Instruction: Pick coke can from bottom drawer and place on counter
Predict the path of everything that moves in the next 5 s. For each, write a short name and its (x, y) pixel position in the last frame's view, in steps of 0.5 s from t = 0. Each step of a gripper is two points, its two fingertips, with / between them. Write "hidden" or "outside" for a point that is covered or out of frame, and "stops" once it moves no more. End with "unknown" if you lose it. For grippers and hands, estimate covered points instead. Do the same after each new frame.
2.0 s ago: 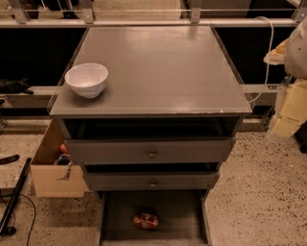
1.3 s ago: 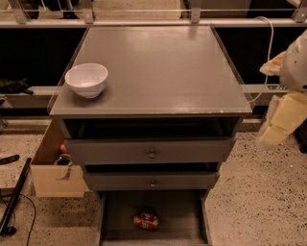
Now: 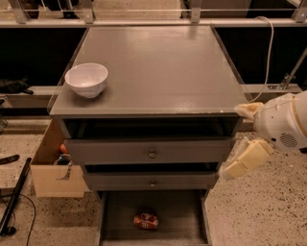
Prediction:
robot gripper: (235, 109)/(223, 176) (216, 135)/(197, 192) (202, 161)/(179, 208) (200, 169)/(177, 214) (198, 169)/(176, 215) (196, 168)/(174, 216) (193, 167)/(173, 217) (189, 179)/(169, 224) (190, 190)/(172, 232) (192, 197)/(174, 237) (189, 197)/(172, 238)

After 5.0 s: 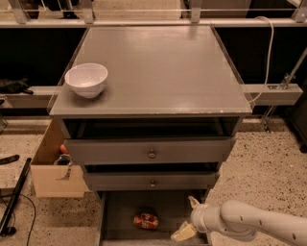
robot gripper: (189, 197)/(172, 238) (185, 199)/(171, 239) (178, 200)/(167, 239) (171, 202)/(161, 241) (165, 203)/(155, 242) (160, 202)/(153, 239) (156, 200)/(150, 236) (156, 206)/(150, 240) (155, 210)/(149, 239) (152, 216)/(148, 232) (152, 216)/(148, 232)

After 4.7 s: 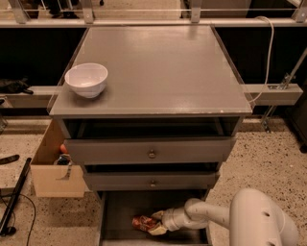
red coke can: (144, 223) (144, 223) (146, 223) (150, 222) (159, 219) (167, 217) (174, 214) (178, 211) (179, 198) (179, 185) (175, 179)
robot gripper: (152, 216)/(148, 232) (152, 216)/(148, 232) (153, 215)/(150, 231) (157, 213)/(154, 230) (166, 210)/(164, 228) (174, 208)/(173, 226) (181, 204)/(181, 224) (185, 200)/(185, 221) (187, 187)/(187, 211) (189, 174)/(187, 199) (185, 169)/(182, 193)

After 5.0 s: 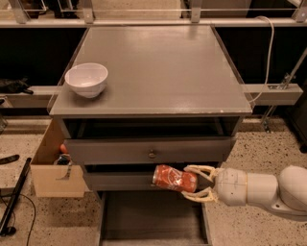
red coke can: (175, 179) (174, 168) (173, 157) (172, 140) (172, 115) (162, 94) (160, 74) (163, 68) (173, 69) (180, 70) (176, 74)
robot gripper: (185, 169)/(182, 193) (184, 156)/(182, 182) (183, 144)/(181, 172) (183, 127)/(181, 156) (183, 101)/(180, 131) (174, 83)/(169, 111) (174, 65)/(164, 90) (176, 60)/(166, 84) (186, 62)/(174, 84) (193, 63)/(181, 85) (188, 67)/(177, 88)

